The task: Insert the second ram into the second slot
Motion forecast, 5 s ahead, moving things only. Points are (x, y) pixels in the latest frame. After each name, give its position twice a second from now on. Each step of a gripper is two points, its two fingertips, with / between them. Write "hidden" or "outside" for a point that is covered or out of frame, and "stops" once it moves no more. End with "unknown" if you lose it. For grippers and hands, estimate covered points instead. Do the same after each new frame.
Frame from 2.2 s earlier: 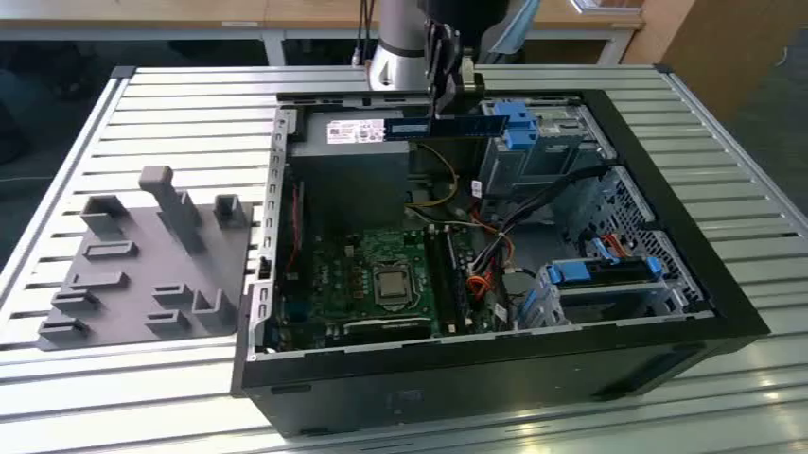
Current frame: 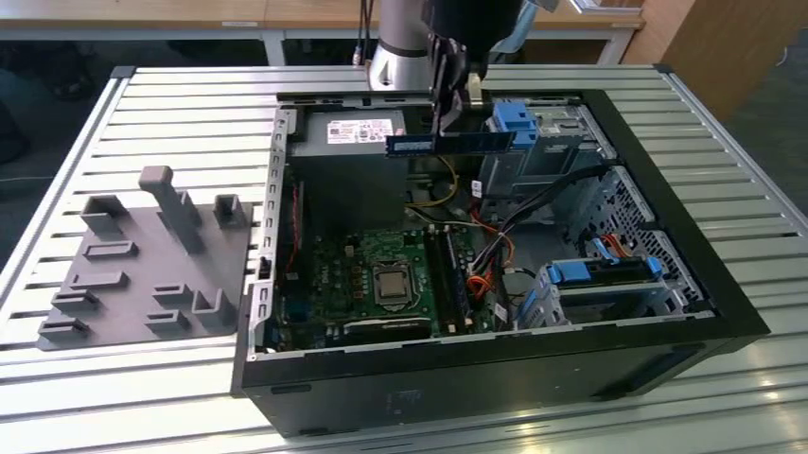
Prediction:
blue RAM stick: (448, 144) (449, 148) (450, 151) (451, 155) (452, 157) (451, 160) (450, 162) (450, 165) (449, 168) (449, 171) (448, 175)
gripper: (441, 149)/(442, 152) (443, 156)/(443, 159) (443, 158)/(443, 161) (442, 160)/(443, 163) (442, 161)/(442, 164) (442, 163)/(441, 166) (441, 165)/(440, 168) (441, 167)/(440, 170) (440, 169)/(439, 172) stops

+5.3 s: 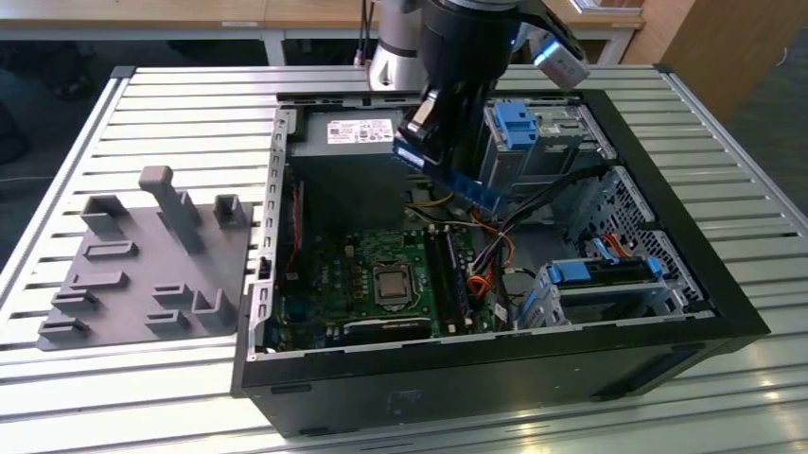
blue RAM stick: (448, 177) (447, 179) (444, 183) (445, 188) (447, 194) (443, 198) (444, 202) (445, 207) (446, 211) (443, 214) (441, 217)
gripper: (438, 175)/(436, 177) (437, 178)/(435, 180) (437, 180)/(434, 182) (437, 183)/(435, 185) (439, 190)/(436, 192) (439, 192)/(436, 194) (439, 194)/(435, 195) (438, 196)/(435, 197) (438, 198)/(435, 199) stops

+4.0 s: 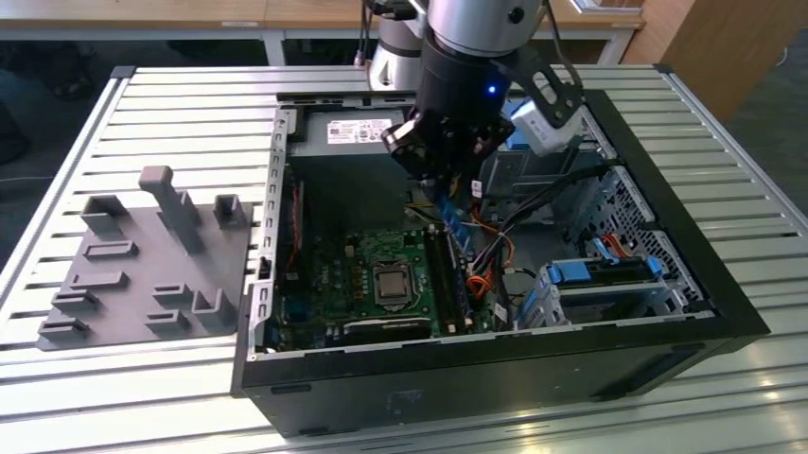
blue RAM stick: (446, 211) (443, 214) (441, 217) (439, 220) (439, 224) (439, 230) (440, 234) (441, 239) (441, 244) (441, 247) (442, 251)
gripper: (438, 198)/(435, 199) (438, 201)/(435, 201) (438, 203)/(434, 204) (438, 208)/(434, 208) (437, 213)/(434, 214) (438, 218)/(434, 218) (440, 223)/(436, 223) (440, 228)/(437, 228) (441, 232)/(437, 232) (441, 236)/(438, 236) (443, 240)/(439, 240)

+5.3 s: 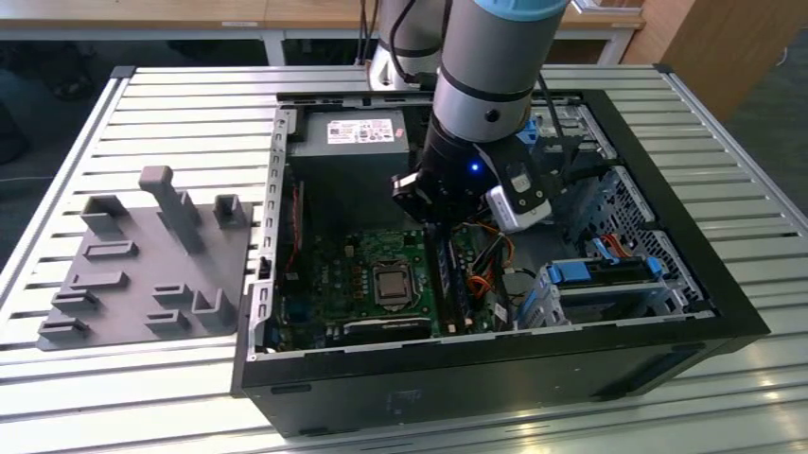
blue RAM stick: (442, 252) (443, 253) (443, 255) (442, 257) (442, 259) (443, 260) (443, 263) (442, 265) (443, 267) stops
gripper: (443, 240)/(440, 240) (443, 240)/(440, 241) (443, 243)/(440, 243) (443, 246)/(440, 246) (444, 247)/(440, 247) (444, 249)/(441, 249) (444, 252)/(440, 252) (444, 254)/(440, 254) (444, 255)/(441, 255) stops

